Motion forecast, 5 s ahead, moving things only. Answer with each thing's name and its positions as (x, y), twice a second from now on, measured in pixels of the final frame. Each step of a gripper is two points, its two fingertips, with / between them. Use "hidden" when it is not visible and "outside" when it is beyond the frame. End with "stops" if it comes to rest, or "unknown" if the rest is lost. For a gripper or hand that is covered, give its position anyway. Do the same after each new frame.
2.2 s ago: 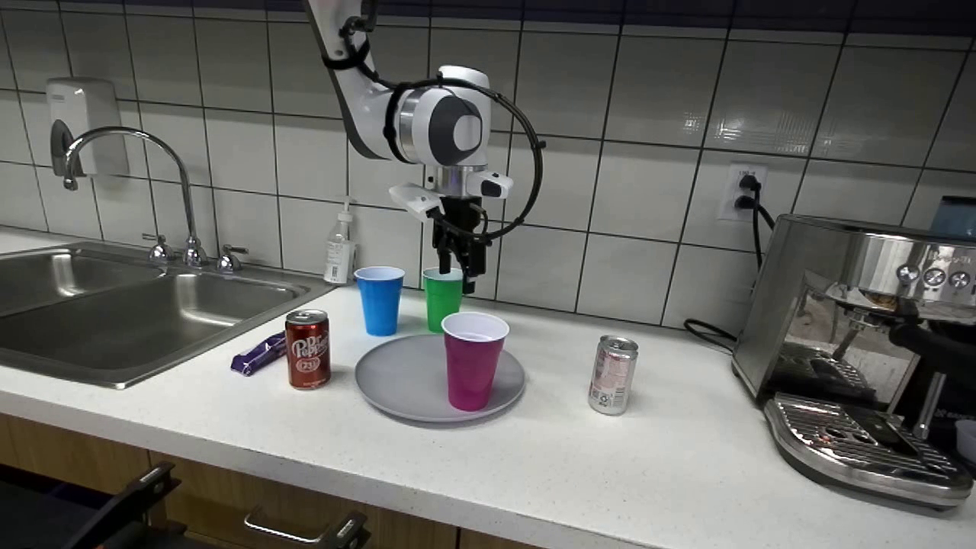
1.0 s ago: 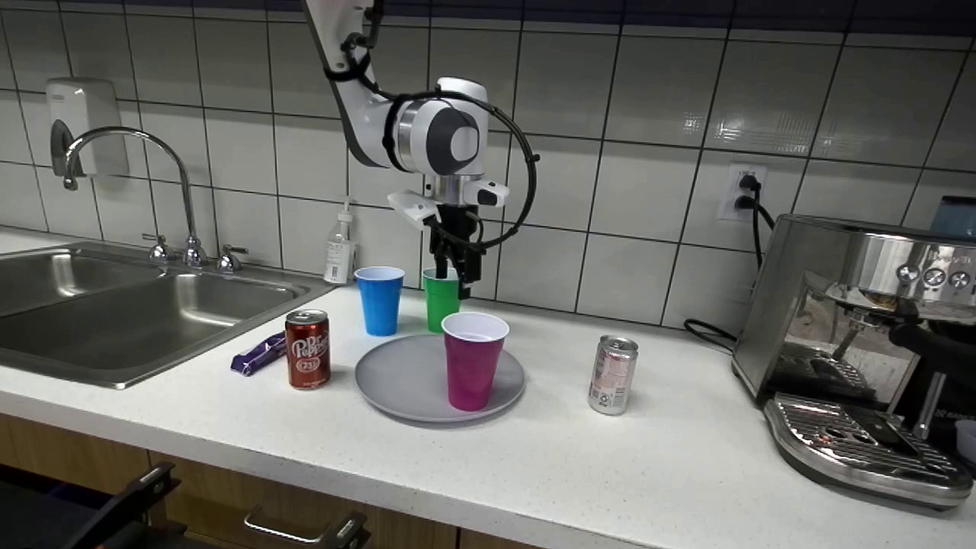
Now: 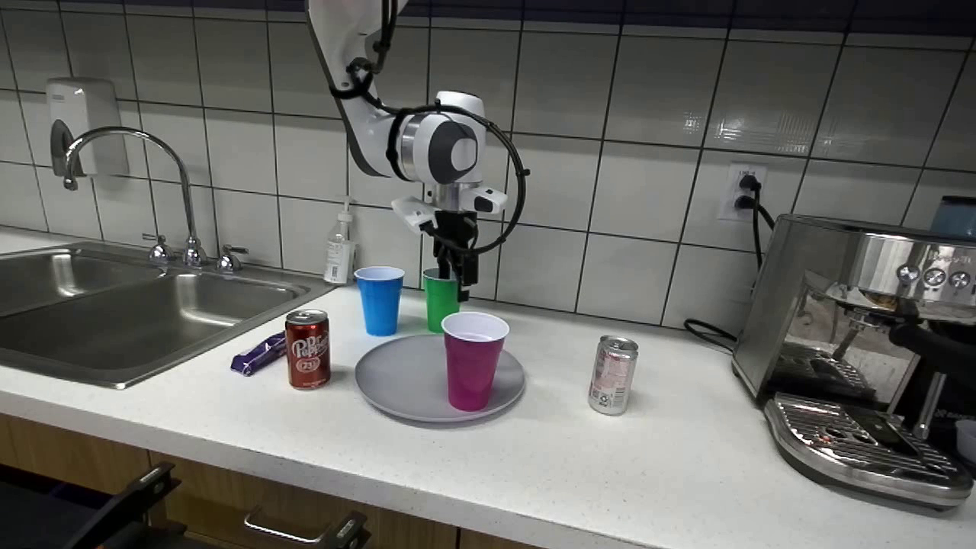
green plastic cup: (442, 300) (442, 300) (444, 300) (450, 294) (454, 282) (452, 277) (449, 287) (446, 298) (445, 309) (443, 315) (443, 318)
gripper: (463, 302)/(444, 283) (459, 303)/(446, 292) (455, 302)/(453, 301) (460, 297)/(459, 296) (468, 282)/(468, 282) (463, 276)/(462, 276) (455, 282)/(454, 282) (458, 299)/(458, 299) (457, 308)/(456, 307) (454, 315)/(454, 315) (455, 316)/(454, 316)

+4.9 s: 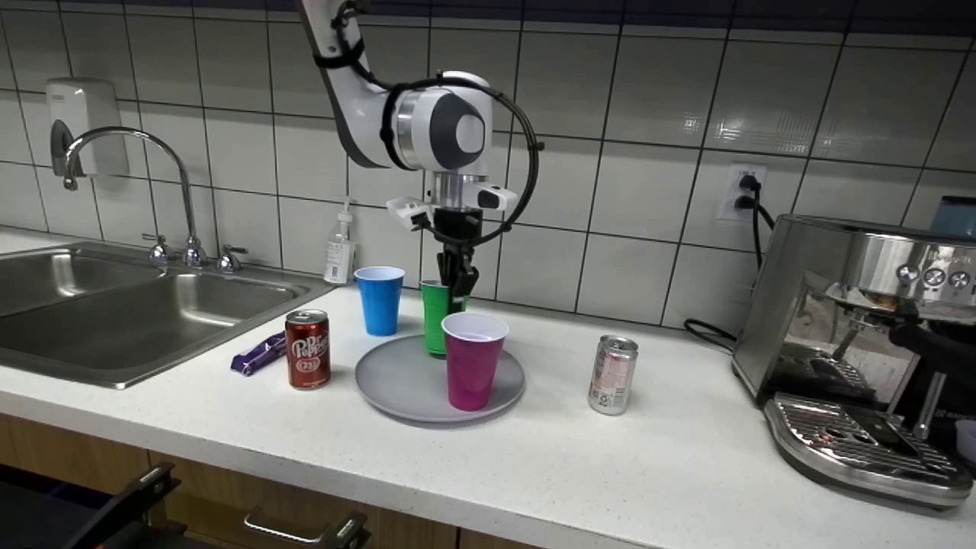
gripper: (455, 316)/(454, 316) (458, 320)/(449, 311) (465, 310)/(445, 293) (462, 292)/(442, 275) (444, 282)/(424, 265) (421, 271)/(402, 254) (400, 281)/(383, 265) (395, 295)/(381, 279) (392, 303)/(383, 291) (387, 302)/(386, 300) (382, 298)/(382, 298)

